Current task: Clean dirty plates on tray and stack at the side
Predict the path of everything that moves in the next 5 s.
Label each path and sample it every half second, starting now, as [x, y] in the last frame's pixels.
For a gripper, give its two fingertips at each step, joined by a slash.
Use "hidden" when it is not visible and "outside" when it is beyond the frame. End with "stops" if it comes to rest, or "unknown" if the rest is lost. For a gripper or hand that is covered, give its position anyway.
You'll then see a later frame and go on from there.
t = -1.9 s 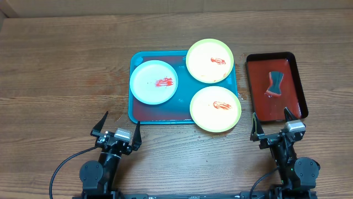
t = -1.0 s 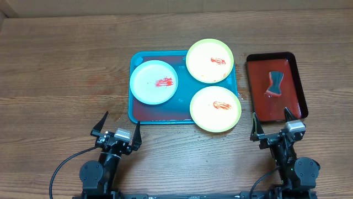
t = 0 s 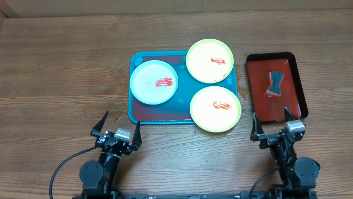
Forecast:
robot's left gripper: [108, 113]/[137, 122] [108, 112]/[138, 121] [111, 112]/[141, 122] [108, 95]/[139, 107] [115, 75]/[141, 81] [134, 79]/[154, 79] [116, 81]/[137, 77] [129, 89]/[141, 87] [126, 93]/[135, 91] [129, 94]/[140, 91] [131, 94]/[139, 91]
robot's right gripper: [253, 114]/[283, 109] [252, 115]/[282, 109] [253, 114]/[283, 106] [258, 97]/[291, 89] [255, 80]/[285, 78] [255, 76]/[277, 80] [261, 81]/[283, 87] [262, 82]/[285, 88] [263, 83]/[286, 89] [264, 85]/[287, 92] [264, 86]/[287, 92]

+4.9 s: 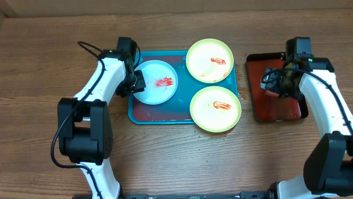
light blue plate: [154, 82] [157, 85] [160, 87] [162, 89] stops
robot's left gripper: [130, 94]/[139, 91] [134, 96]/[137, 95] [139, 97]/[141, 97] [134, 92]/[151, 91] [136, 86]/[149, 88] [142, 86]/[142, 86] [142, 87]/[142, 87] [142, 89]/[142, 89] [140, 94]/[140, 94] stops
robot's right gripper: [264, 86]/[287, 92] [264, 86]/[287, 92] [264, 86]/[287, 92] [264, 85]/[287, 92] [264, 86]/[288, 92] [264, 86]/[288, 92] [262, 79]/[286, 87] [274, 76]/[297, 84] [271, 82]/[291, 88] [268, 90]/[283, 95] [273, 97]/[274, 97]

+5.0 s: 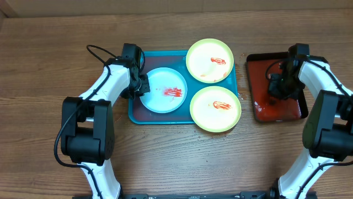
red and dark green sponge: [275, 90] [275, 89] [275, 86] [276, 88] [277, 89] [275, 86] [274, 83] [274, 84] [275, 86] [271, 82] [267, 76]
robot's right gripper: [273, 97]/[274, 97] [276, 94]/[276, 94] [270, 75]/[288, 80] [271, 80]/[278, 82] [275, 82]/[276, 82] [271, 76]/[282, 79] [270, 81]/[278, 83] [270, 85]/[275, 86] [275, 87]/[275, 88] [280, 73]/[280, 73] [276, 73]/[276, 73]

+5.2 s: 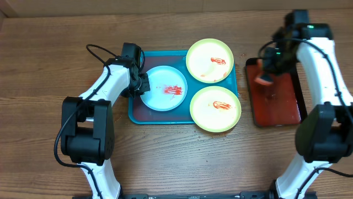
red and dark green sponge: [265, 74] [186, 76] [178, 87] [174, 92] [170, 97] [167, 98] [165, 96] [164, 92] [166, 85] [170, 94] [174, 99]
robot's right gripper: [262, 71]/[263, 71] [184, 74]/[184, 74] [179, 82]/[180, 82] [175, 85]/[175, 85] [160, 91]/[160, 91] [180, 94]/[180, 94] [166, 80]/[166, 80] [169, 101]/[169, 101] [177, 77]/[177, 77] [165, 97]/[165, 97] [180, 88]/[180, 88]

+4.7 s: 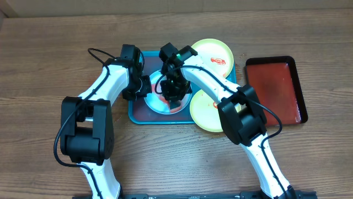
light blue plate: [168, 92] [167, 91] [166, 90] [165, 90] [165, 90] [162, 89] [159, 88] [155, 85] [148, 77] [151, 63] [147, 60]
red and dark green sponge: [173, 101] [175, 98] [177, 95] [179, 92] [174, 81] [187, 73] [200, 65] [215, 57] [236, 53] [242, 53] [242, 53]
robot's left gripper: [144, 95]/[145, 95] [146, 95]/[146, 95] [142, 95]/[142, 95] [142, 95]/[143, 95] [143, 95]/[143, 95] [143, 95]/[143, 95] [143, 94]/[144, 94] [127, 82]/[127, 82] [127, 74]/[127, 74] [137, 60]/[137, 60] [137, 59]/[137, 59]
robot's right gripper: [173, 102]/[173, 102] [177, 81]/[177, 81] [160, 96]/[160, 96] [183, 90]/[183, 90] [168, 80]/[168, 80] [168, 99]/[168, 99] [191, 70]/[191, 70] [216, 50]/[216, 50] [239, 45]/[239, 45] [243, 46]/[243, 46] [243, 46]/[243, 46]

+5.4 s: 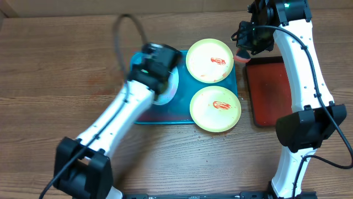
light blue plate: [157, 81] [114, 75] [95, 86] [94, 93] stops
yellow plate: [210, 61] [210, 61] [210, 61] [210, 61] [210, 61] [210, 61] [207, 62] [199, 66] [172, 80] [171, 84] [171, 85]
red and dark green sponge: [243, 54] [243, 54] [243, 55] [243, 55] [243, 55] [243, 55] [243, 55] [238, 53] [212, 51] [191, 74] [188, 82]
robot's left gripper: [138, 73]/[138, 73] [90, 83]/[90, 83] [71, 102]/[71, 101] [75, 109]/[81, 104] [119, 61]/[135, 57] [182, 61]/[195, 60] [186, 67]/[192, 65] [172, 66]/[172, 66] [150, 87]/[150, 87] [149, 91]/[149, 91] [148, 92]/[149, 92]
robot's right gripper: [243, 48]/[243, 48] [243, 47]/[243, 47] [243, 48]/[243, 48] [243, 48]/[243, 48] [243, 48]/[243, 48] [244, 49]/[244, 49] [244, 49]/[244, 49] [242, 45]/[242, 45] [210, 49]/[210, 49] [189, 68]/[189, 68] [188, 81]/[188, 81]

